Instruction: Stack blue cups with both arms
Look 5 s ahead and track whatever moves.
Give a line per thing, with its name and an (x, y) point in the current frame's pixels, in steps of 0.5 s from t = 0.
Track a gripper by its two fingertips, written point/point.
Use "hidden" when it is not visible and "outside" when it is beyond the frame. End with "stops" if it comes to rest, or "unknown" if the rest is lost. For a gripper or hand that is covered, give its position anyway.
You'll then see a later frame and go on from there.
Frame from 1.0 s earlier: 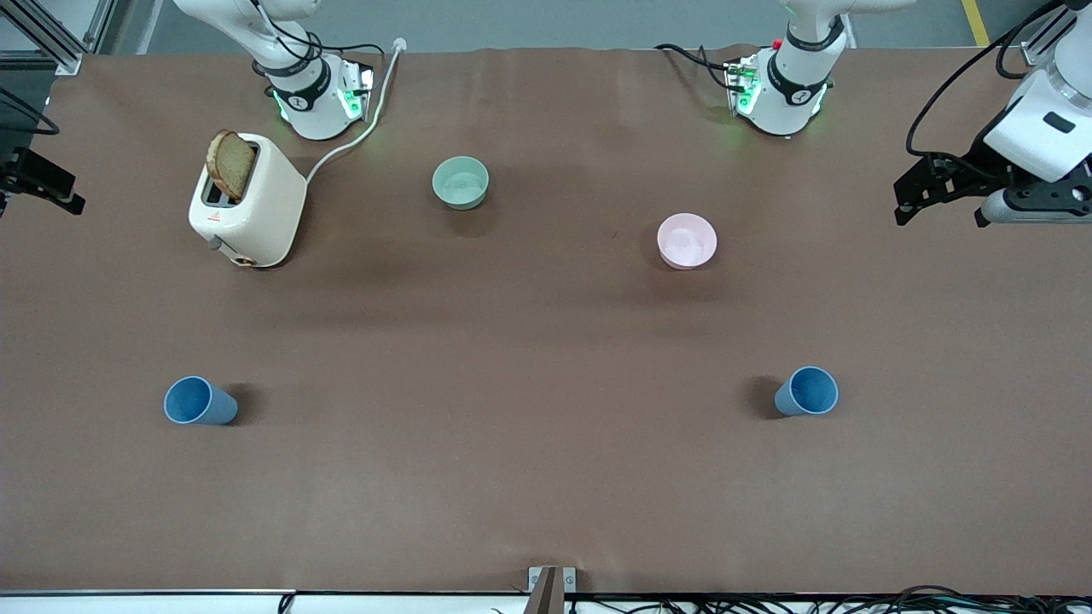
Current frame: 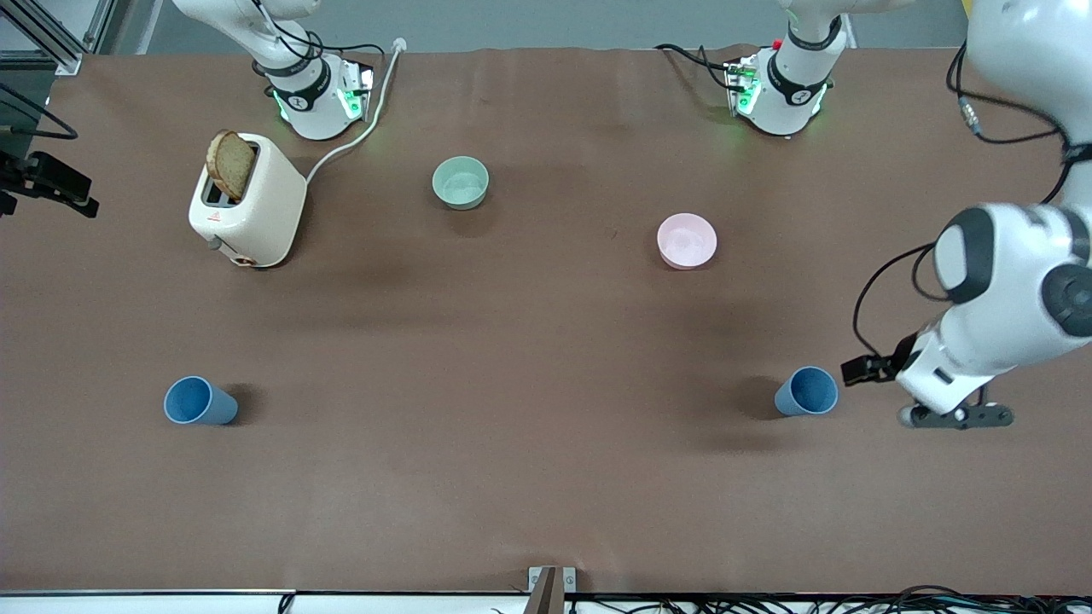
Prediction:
blue cup: (805, 392) (798, 393) (790, 394) (706, 373) (590, 337) (554, 320) stops
blue cup: (200, 401) (200, 401) (200, 401) (200, 401) (200, 401) (200, 401) (203, 397) (252, 374) (354, 336) (426, 317) (481, 308)
robot's left gripper: (847, 382)/(903, 382) (815, 395)/(858, 395) (821, 392)/(830, 392) (730, 384)/(733, 384) (601, 325)/(603, 325) (559, 325)/(577, 322) (605, 338)/(661, 326) (827, 279)/(900, 275) (906, 237)/(981, 236) (895, 212)/(969, 213) (898, 209)/(973, 209)
robot's right gripper: (18, 208)/(94, 211) (20, 208)/(96, 211) (21, 220)/(97, 222) (46, 294)/(114, 298) (110, 377)/(164, 378) (157, 394)/(204, 392) (176, 396)/(189, 395) (180, 381)/(183, 381) (308, 331)/(310, 331) (444, 307)/(447, 307) (511, 299)/(513, 299)

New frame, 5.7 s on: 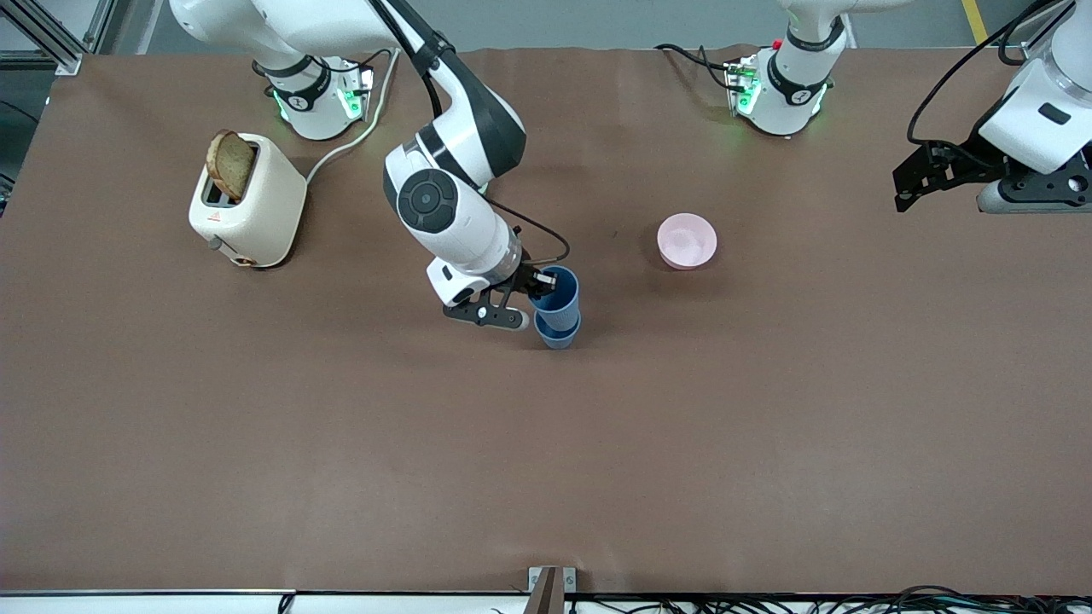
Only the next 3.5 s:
blue cup: (556, 297) (558, 307) (559, 316) stops
robot's right gripper: (536, 293)/(538, 293) (533, 298)/(535, 298) (520, 304)/(543, 308) (400, 323)/(452, 336) (214, 328)/(270, 341) (74, 288)/(138, 297) outside/(74, 260) (6, 231)/(80, 238)

